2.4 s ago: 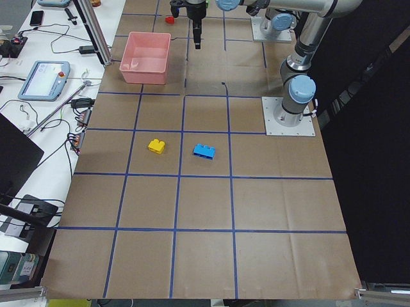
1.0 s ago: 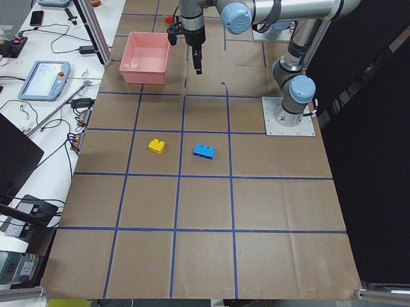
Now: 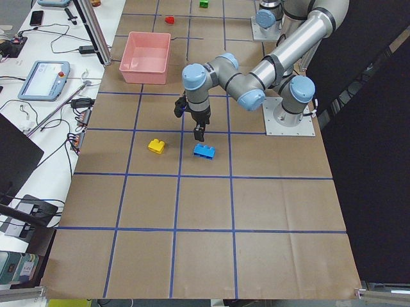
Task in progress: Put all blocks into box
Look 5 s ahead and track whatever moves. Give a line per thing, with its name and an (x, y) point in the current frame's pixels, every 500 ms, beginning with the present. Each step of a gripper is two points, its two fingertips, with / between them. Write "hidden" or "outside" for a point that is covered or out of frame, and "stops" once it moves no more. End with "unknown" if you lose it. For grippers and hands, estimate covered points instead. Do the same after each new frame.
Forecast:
blue block: (204, 152) (204, 152) (204, 152) (203, 151) (200, 147) (190, 128) (174, 96) (161, 74) (151, 66) (144, 64) (145, 73)
robot's left gripper: (202, 140)/(207, 124) (200, 152)/(206, 137) (200, 157)/(206, 142) (202, 157)/(206, 145) (200, 154)/(204, 145) (189, 137)/(193, 127) (173, 101)/(177, 92) (158, 71)/(161, 63) (145, 60)/(148, 53) (143, 62)/(147, 53) (145, 73)/(151, 62)
robot's right gripper: outside outside outside (201, 1)/outside (203, 4)/outside (204, 6)/outside (205, 7)/(206, 1) (205, 4)/outside outside outside outside

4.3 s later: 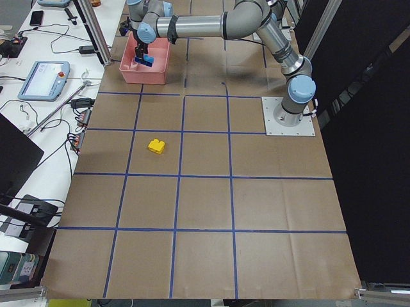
blue block: (144, 61) (145, 70) hidden hidden hidden hidden (145, 73) hidden hidden hidden (145, 73)
yellow block: (156, 146) (156, 146) (156, 146) (156, 146) (156, 146) (156, 146) (156, 146) (155, 132) (153, 104) (151, 78) (149, 64)
green block: hidden hidden hidden (151, 25) (151, 32) (150, 40) (150, 49) (150, 51) hidden hidden hidden
robot's left gripper: (143, 62)/(146, 54) (143, 66)/(149, 56) (152, 91)/(159, 78) (156, 122)/(165, 109) (158, 148)/(166, 134) (155, 153)/(163, 140) (156, 153)/(163, 142) (155, 141)/(161, 133) (153, 109)/(159, 101) (151, 80)/(156, 72) (150, 64)/(154, 57)
robot's right gripper: outside outside outside (152, 27)/(154, 21) (152, 46)/(153, 40) (152, 44)/(155, 35) (157, 22)/(159, 13) outside outside outside (167, 18)/(169, 11)

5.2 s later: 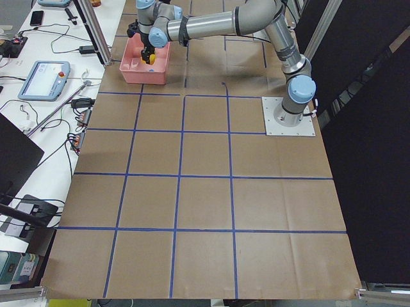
yellow block: (149, 58) (151, 62) (154, 66) stops
red block: hidden hidden hidden hidden hidden hidden hidden (153, 39) (157, 46) (162, 47) (165, 47)
robot's left gripper: (149, 64)/(153, 57) (148, 64)/(155, 55) (151, 62)/(157, 52) (161, 61)/(166, 49) (170, 52)/(174, 40) (174, 47)/(178, 35) (179, 46)/(183, 34) (180, 46)/(184, 34) stops
robot's right gripper: (167, 22)/(169, 14) (168, 25)/(170, 18) (169, 24)/(170, 21) (166, 19)/(167, 16) (157, 3)/outside (149, 9)/(150, 6) (148, 35)/(149, 32) (148, 42)/(150, 35) (147, 37)/(150, 27) (150, 28)/(151, 18) outside

